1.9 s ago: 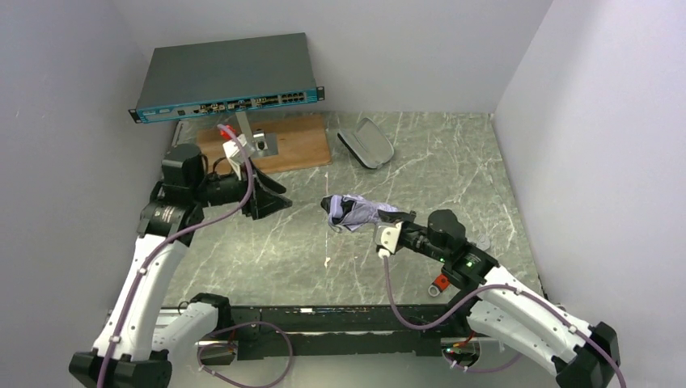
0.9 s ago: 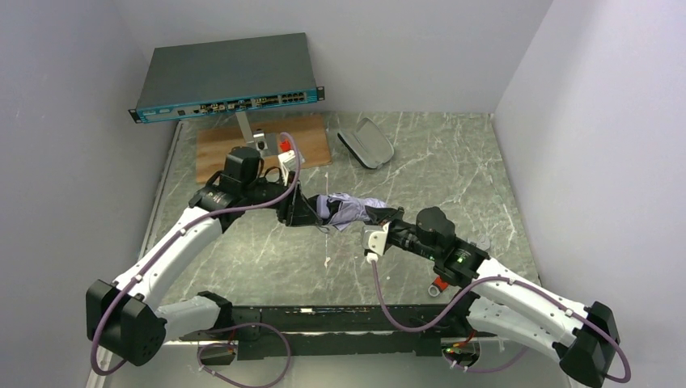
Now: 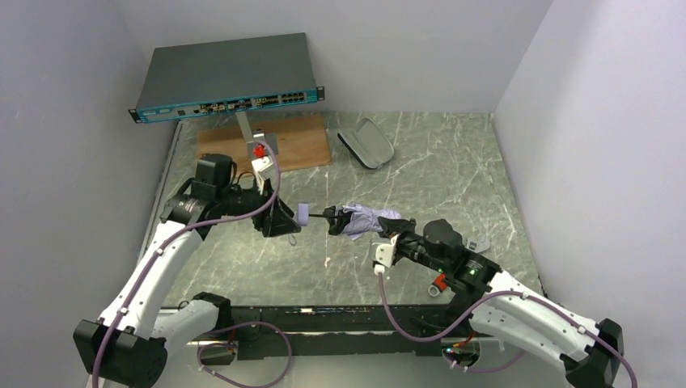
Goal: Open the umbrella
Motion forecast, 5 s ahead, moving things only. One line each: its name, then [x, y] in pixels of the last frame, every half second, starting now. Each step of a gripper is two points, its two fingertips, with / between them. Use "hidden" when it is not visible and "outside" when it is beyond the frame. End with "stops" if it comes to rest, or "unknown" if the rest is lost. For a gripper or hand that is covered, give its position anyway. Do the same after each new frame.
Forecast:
lavender and black folding umbrella: [352, 220] [351, 220] [348, 219] [345, 216] [344, 216] [343, 217] [344, 219] [348, 221] [351, 233] [349, 245] [344, 239]
left gripper: [301, 228]/[298, 214] [300, 221]/[298, 213] [298, 217]/[296, 211] [290, 219]/[287, 210] [272, 219]/[270, 211] [255, 219]/[252, 213] [245, 222]/[243, 217] [253, 222]/[250, 217] [256, 233]/[266, 225] [259, 256]/[284, 251] [259, 250]/[276, 243]
right gripper: [377, 229]/[379, 218] [375, 229]/[377, 217] [372, 227]/[374, 214] [374, 224]/[376, 212] [389, 225]/[390, 214] [403, 227]/[405, 215] [415, 228]/[416, 217] [421, 230]/[423, 219] [420, 240]/[421, 228] [414, 248]/[414, 235] [408, 245]/[408, 232]

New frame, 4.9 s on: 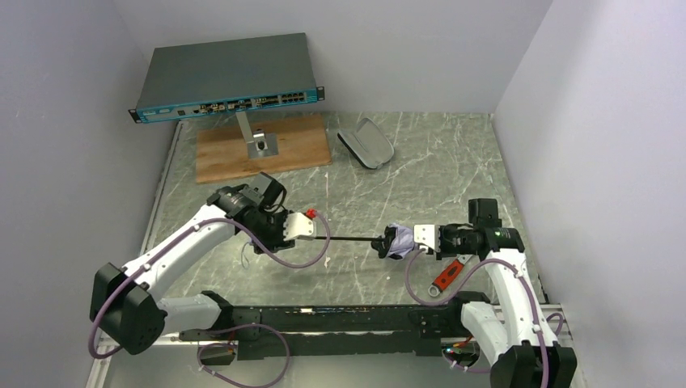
lavender and black folding umbrella: [345, 240] [337, 231] [341, 235] [320, 223] [313, 220] [299, 224] [295, 232] [292, 240] [292, 242] [294, 242] [297, 236]
left gripper: [260, 252]/[279, 244] [246, 240]/[260, 232] [296, 245]/[298, 189] [352, 238]/[352, 219] [365, 242]/[366, 228] [325, 237]/[331, 218] [326, 243]/[331, 223] [329, 250]/[333, 230] [331, 251]/[335, 231] [335, 250]/[338, 230] [334, 248]/[337, 225]
right gripper: [408, 245]/[408, 233] [403, 238]/[403, 225] [401, 240]/[405, 225] [383, 237]/[393, 227] [380, 239]/[390, 230] [394, 219]/[404, 188] [391, 234]/[395, 198] [387, 251]/[386, 210] [390, 264]/[386, 221] [381, 262]/[375, 221] [371, 252]/[367, 219]

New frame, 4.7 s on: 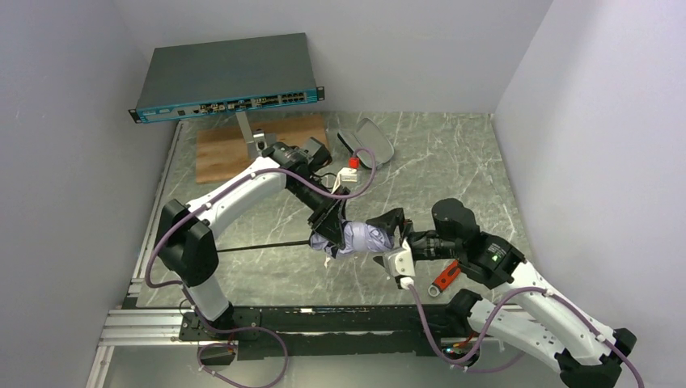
lavender and black folding umbrella: [296, 242] [299, 231] [302, 220] [304, 210] [300, 206] [300, 209] [300, 206] [300, 202] [305, 198] [312, 194] [322, 164]
left gripper: [337, 250]/[340, 229] [332, 246]/[334, 220] [327, 241]/[328, 211] [326, 236]/[325, 205] [338, 228]/[333, 215] [345, 227]/[338, 217] [346, 228]/[337, 217] [344, 228]/[333, 216] [327, 222]/[315, 204] [306, 213]/[291, 188] [284, 177]/[265, 147]
right gripper: [373, 258]/[367, 221] [369, 247]/[368, 217] [365, 235]/[369, 212] [360, 224]/[369, 209] [354, 219]/[362, 206] [354, 221]/[361, 208] [355, 217]/[362, 204] [356, 210]/[363, 198] [361, 208]/[369, 196] [368, 209]/[376, 196] [375, 192]/[386, 179]

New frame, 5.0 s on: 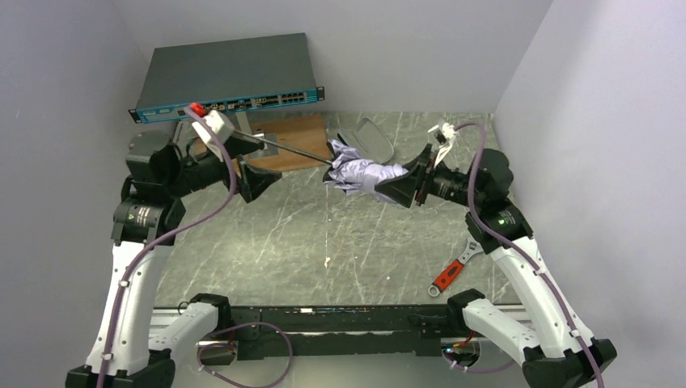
lavender and black folding umbrella: [322, 160] [297, 135] [272, 111] [255, 96] [252, 96] [259, 99] [306, 133] [333, 173] [351, 183] [358, 191] [367, 205]
left gripper: [282, 175]/[265, 145] [262, 154]/[254, 130] [242, 134]/[244, 116] [232, 118]/[239, 105] [243, 110]/[248, 101] [262, 109]/[263, 102] [312, 143]/[312, 133] [346, 169]/[345, 161] [358, 174]/[357, 167] [355, 183]/[352, 171] [310, 210]/[298, 173]
right gripper: [375, 189]/[387, 176] [350, 181]/[363, 169] [325, 174]/[340, 162] [304, 171]/[320, 159] [301, 171]/[319, 158] [309, 170]/[329, 151] [362, 165]/[389, 124] [376, 192]/[397, 163] [357, 170]/[368, 156] [347, 163]/[354, 155] [357, 188]/[361, 178]

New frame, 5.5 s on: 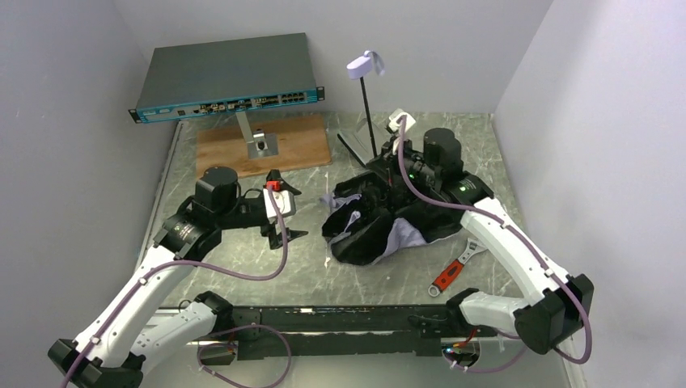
lavender and black folding umbrella: [386, 184] [385, 191] [381, 180] [372, 180] [372, 183] [377, 194] [362, 211] [349, 216] [349, 214] [358, 220] [352, 221]
left gripper: [308, 233]/[301, 193] [304, 230]/[293, 195] [303, 227]/[290, 197] [303, 226]/[292, 197] [302, 227]/[292, 196] [302, 230]/[292, 193] [321, 217]/[314, 194] [330, 212]/[327, 200] [311, 221]/[307, 207] [287, 227]/[282, 201] [338, 217]/[336, 206]
right gripper: [367, 168]/[373, 160] [365, 168]/[372, 158] [358, 156]/[365, 147] [356, 154]/[362, 146] [355, 157]/[362, 149] [357, 170]/[365, 161] [339, 181]/[347, 172] [333, 183]/[341, 175] [343, 180]/[351, 172] [345, 190]/[352, 180] [333, 192]/[342, 183]

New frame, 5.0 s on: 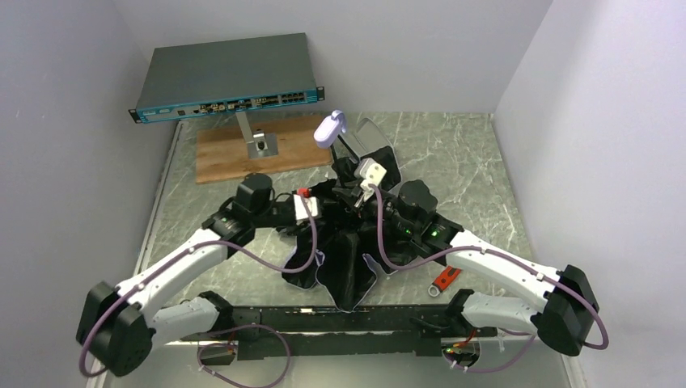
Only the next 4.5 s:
lavender and black folding umbrella: [352, 221] [354, 219] [358, 217] [356, 208] [350, 206] [345, 204] [340, 206] [335, 209] stops
left gripper: [342, 217]/[341, 207] [344, 221]/[344, 211] [343, 228]/[343, 219] [335, 221]/[335, 212] [325, 214]/[324, 204] [315, 206]/[313, 197] [310, 198]/[308, 189] [329, 191]/[328, 181] [339, 185]/[338, 174] [330, 183]/[330, 172]
right gripper: [332, 192]/[341, 183] [337, 180]/[347, 174] [342, 166]/[353, 162] [344, 161]/[354, 155] [347, 155]/[356, 149] [350, 150]/[358, 143] [348, 150]/[356, 142] [340, 154]/[349, 146] [339, 158]/[348, 151] [343, 164]/[351, 157]

